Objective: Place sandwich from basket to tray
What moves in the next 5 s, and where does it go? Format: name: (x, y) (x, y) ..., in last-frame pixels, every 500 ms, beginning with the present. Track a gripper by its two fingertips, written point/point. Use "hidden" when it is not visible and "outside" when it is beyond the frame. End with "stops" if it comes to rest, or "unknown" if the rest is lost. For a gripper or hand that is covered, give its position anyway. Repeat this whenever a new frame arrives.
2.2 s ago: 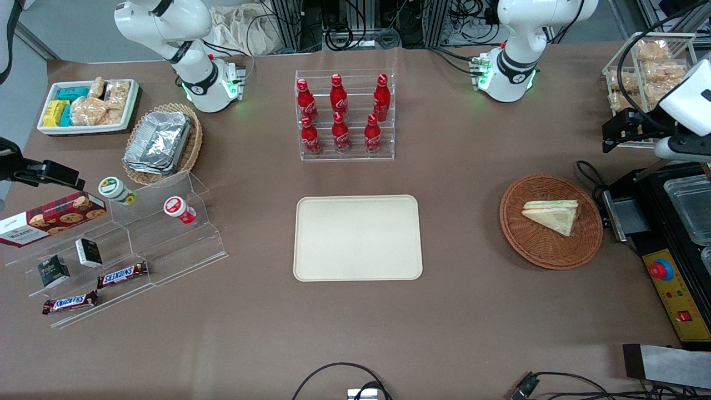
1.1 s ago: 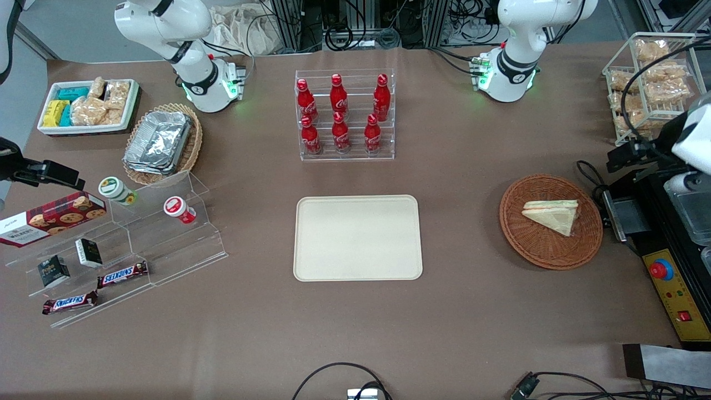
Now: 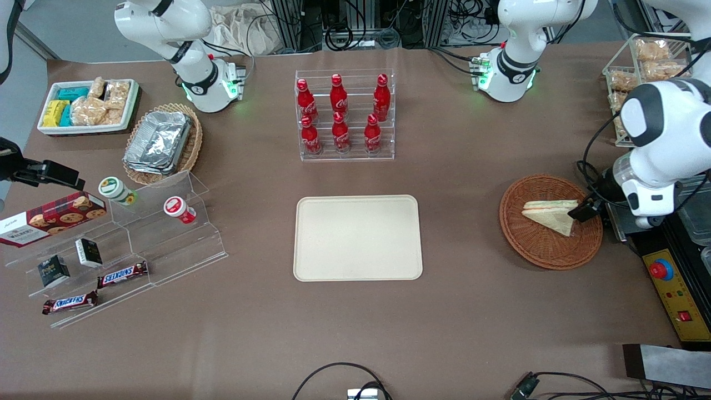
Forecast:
wrapped triangular sandwich: (553, 214) (553, 214) (553, 214) (553, 214) (553, 214) (553, 214) (555, 211) (556, 208) (548, 204) (508, 199) (470, 195)
gripper: (572, 215)/(590, 190) (567, 212)/(581, 187) (569, 216)/(581, 191) (566, 220)/(577, 195) (562, 223)/(573, 199) (560, 222)/(568, 205) (561, 218)/(565, 210) (573, 209)/(575, 204) (562, 208)/(567, 203) (517, 202)/(524, 199) (474, 192)/(481, 191)

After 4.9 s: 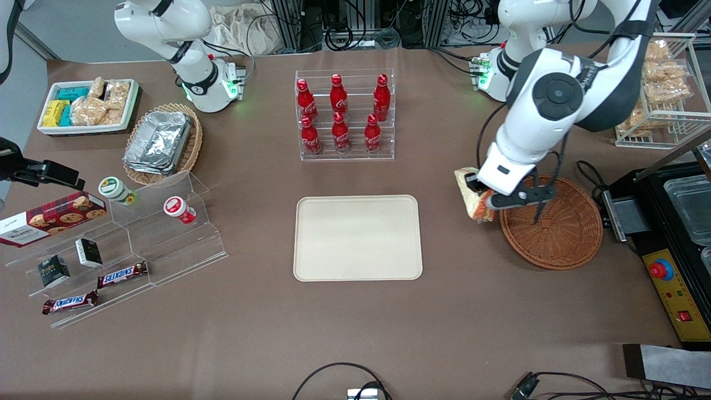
wrapped triangular sandwich: (474, 194) (444, 200) (419, 206) (408, 213) (399, 219) stops
gripper: (481, 193)/(488, 192) (443, 191)/(449, 191) (420, 202)/(425, 203) (406, 211)/(411, 212) (399, 218)/(405, 219) (394, 220)/(399, 221) (393, 224)/(401, 225) (388, 233)/(412, 234) (400, 248)/(425, 246) (427, 258)/(453, 253) (445, 259)/(473, 253)

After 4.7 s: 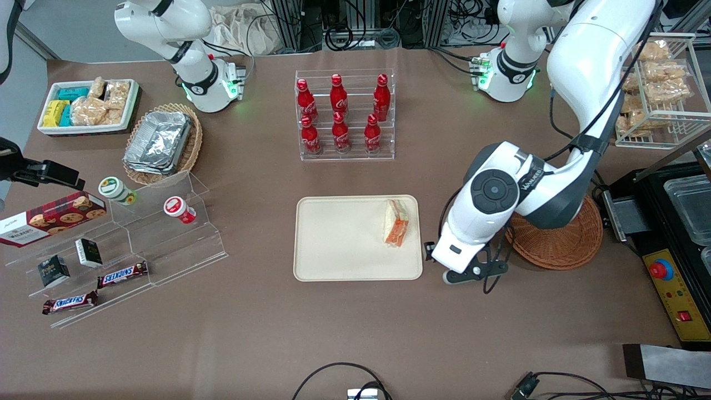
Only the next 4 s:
gripper: (434, 259)/(462, 253) (454, 255)/(484, 250) (494, 249)/(524, 246) (524, 238)/(556, 237) (572, 210)/(607, 212) (598, 172)/(637, 175) (609, 144)/(661, 147) (612, 139)/(665, 141) (615, 135)/(667, 134)

